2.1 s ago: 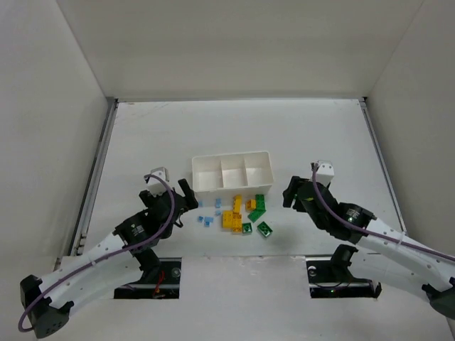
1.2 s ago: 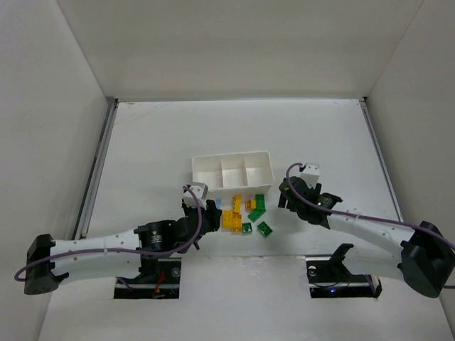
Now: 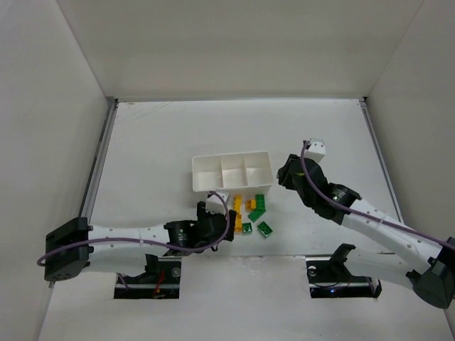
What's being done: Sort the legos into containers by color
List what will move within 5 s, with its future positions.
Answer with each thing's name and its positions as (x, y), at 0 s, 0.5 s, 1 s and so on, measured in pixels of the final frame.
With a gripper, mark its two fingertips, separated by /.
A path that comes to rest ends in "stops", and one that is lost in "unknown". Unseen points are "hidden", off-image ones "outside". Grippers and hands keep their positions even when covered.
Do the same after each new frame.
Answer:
wide yellow brick: hidden hidden (228, 208) (219, 193) (209, 174) stops
small yellow brick: (250, 205) (250, 205) (250, 205) (250, 205) (250, 205) hidden hidden (253, 190) (264, 185) (276, 180) (286, 175)
robot's left gripper: (215, 217)/(234, 224) (222, 217)/(230, 219) (223, 209)/(227, 210) (217, 200)/(220, 200) (201, 169)/(204, 168) (195, 168)/(203, 166) (214, 201)/(222, 202) (221, 219)/(235, 222) (245, 226)/(257, 230) (264, 228)/(282, 238) (258, 223)/(278, 235)
robot's right gripper: (280, 170)/(288, 171) (267, 174)/(274, 174) (259, 168)/(266, 168) (254, 164)/(266, 163) (250, 198)/(261, 196) (247, 206)/(257, 204) (247, 204)/(252, 203) (250, 190)/(255, 189) (269, 184)/(274, 184) (285, 176)/(289, 177) (284, 178)/(289, 179)

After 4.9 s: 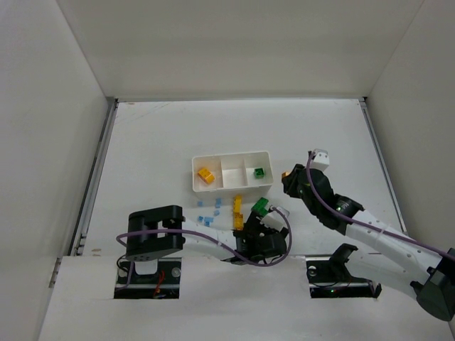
small yellow brick: (286, 175) (277, 171) (237, 157) (209, 163) (206, 188) hidden hidden hidden (206, 188) stops
green rectangular brick: hidden hidden (259, 227) (241, 217) (245, 202) (260, 170) hidden (259, 184) stops
small green square brick: hidden (247, 227) hidden (247, 228) (247, 228) (247, 228) (247, 228) (247, 228) hidden hidden (265, 170)
robot's left gripper: (258, 224)/(276, 236) (262, 226)/(273, 233) (253, 224)/(265, 231) (236, 218)/(247, 224) (232, 209)/(244, 214) (244, 184)/(257, 188) (250, 164)/(266, 167) (233, 171)/(252, 175) (199, 194)/(218, 195) (202, 207)/(219, 209) (212, 217)/(229, 222)
robot's right gripper: (284, 178)/(289, 179) (280, 175)/(285, 176) (237, 159)/(242, 159) (210, 163)/(215, 162) (203, 165)/(213, 163) (257, 146)/(270, 148) (290, 160)/(302, 165) (264, 193)/(270, 194) (243, 227)/(255, 224) (243, 227)/(250, 226) (256, 209)/(260, 209)

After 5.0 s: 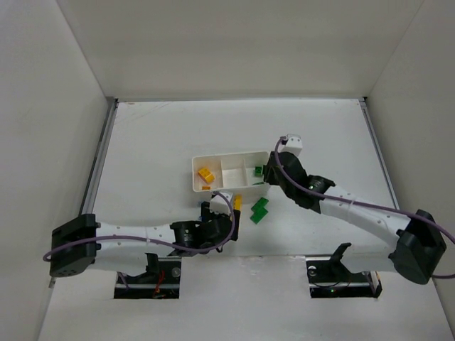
small green square brick: (265, 170) (251, 173) (250, 173) (250, 173) (250, 173) (250, 173) (250, 173) hidden (250, 173) (250, 173) hidden
long yellow brick: (237, 204) hidden hidden (238, 205) (238, 205) hidden (224, 189) (214, 170) (217, 174) stops
robot's left gripper: (220, 217)/(238, 223) (225, 219)/(243, 226) (232, 222)/(240, 225) (207, 181)/(215, 180) (199, 174)/(214, 173) (194, 173)/(209, 171) (188, 189)/(201, 187) (207, 203)/(218, 204) (245, 206)/(259, 212) (253, 201)/(267, 207) (257, 201)/(264, 203)
robot's right gripper: (265, 169)/(270, 169) (254, 161)/(267, 160) (260, 162)/(273, 162) (256, 186)/(266, 185) (238, 206)/(252, 202) (234, 206)/(237, 205) (222, 187)/(226, 186) (210, 168)/(222, 166) (260, 185)/(270, 184) (273, 194)/(283, 195) (274, 197)/(284, 199)

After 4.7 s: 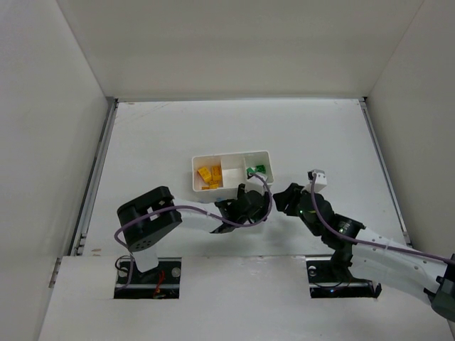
green rectangular brick: hidden hidden (261, 186) hidden hidden (256, 178) stops
green rectangular brick: hidden hidden (260, 216) hidden hidden hidden (263, 216) (268, 206) (263, 174) (261, 177) (261, 177)
robot's left gripper: (253, 201)/(267, 207) (257, 200)/(264, 203) (256, 170)/(263, 171) (243, 163)/(265, 165) (220, 143)/(246, 142) (187, 135)/(209, 126) (185, 135)/(207, 124) (189, 150)/(213, 141) (177, 183)/(198, 178) (192, 210)/(202, 209) (196, 214)/(203, 214)
robot's right gripper: (274, 195)/(283, 196) (274, 198)/(284, 200) (266, 213)/(280, 214) (253, 218)/(269, 218) (254, 214)/(269, 215) (256, 210)/(272, 211) (261, 210)/(268, 210) (266, 197)/(273, 197) (256, 164)/(264, 164) (248, 165)/(260, 163) (244, 198)/(250, 197)

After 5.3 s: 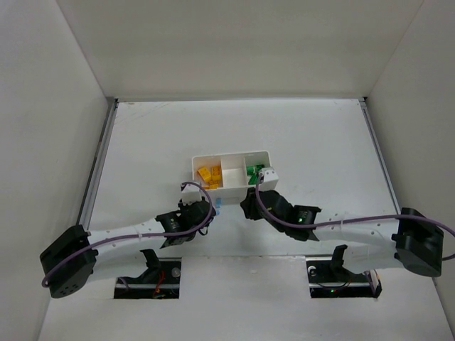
tiny light blue brick: (217, 212) (217, 212) (217, 212) hidden hidden hidden hidden hidden hidden (232, 183) (232, 183)
robot's left gripper: (197, 214)/(205, 213) (198, 214)/(202, 214) (193, 199)/(197, 198) (197, 184)/(201, 183) (210, 176)/(214, 175) (231, 164)/(235, 163) (216, 161)/(226, 160) (190, 197)/(199, 196) (193, 205)/(203, 204) (194, 201)/(202, 200) (197, 197)/(201, 196)
robot's right gripper: (241, 203)/(247, 202) (234, 210)/(242, 208) (214, 217)/(225, 212) (211, 215)/(219, 212) (222, 210)/(225, 209) (238, 202)/(240, 202) (241, 181)/(244, 181) (232, 170)/(244, 168) (220, 202)/(225, 200) (223, 215)/(232, 213) (219, 217)/(230, 214)

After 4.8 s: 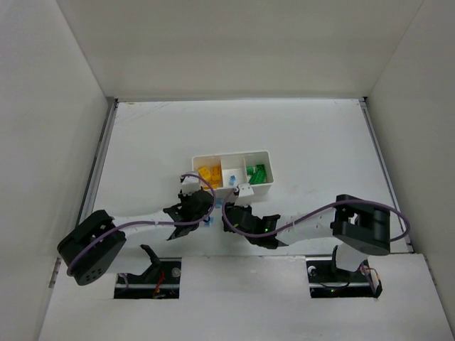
tiny light blue brick: (218, 201) hidden hidden hidden hidden (247, 202) hidden (225, 169) stops
tiny light blue brick: (218, 206) hidden hidden hidden hidden hidden hidden hidden hidden (242, 170) (242, 170)
robot's left gripper: (196, 201)/(201, 201) (194, 193)/(198, 193) (186, 189)/(190, 188) (199, 177)/(204, 176) (233, 166)/(237, 166) (222, 163)/(234, 162) (195, 203)/(207, 203) (201, 218)/(213, 219) (205, 222)/(212, 223) (208, 218)/(213, 218) (218, 180)/(223, 180)
robot's right gripper: (223, 217)/(232, 215) (215, 215)/(226, 212) (213, 203)/(220, 201) (224, 208)/(227, 208) (238, 213)/(241, 212) (246, 192)/(249, 191) (232, 169)/(235, 168) (229, 167)/(238, 165) (242, 186)/(251, 185) (245, 198)/(253, 197) (248, 208)/(255, 206)

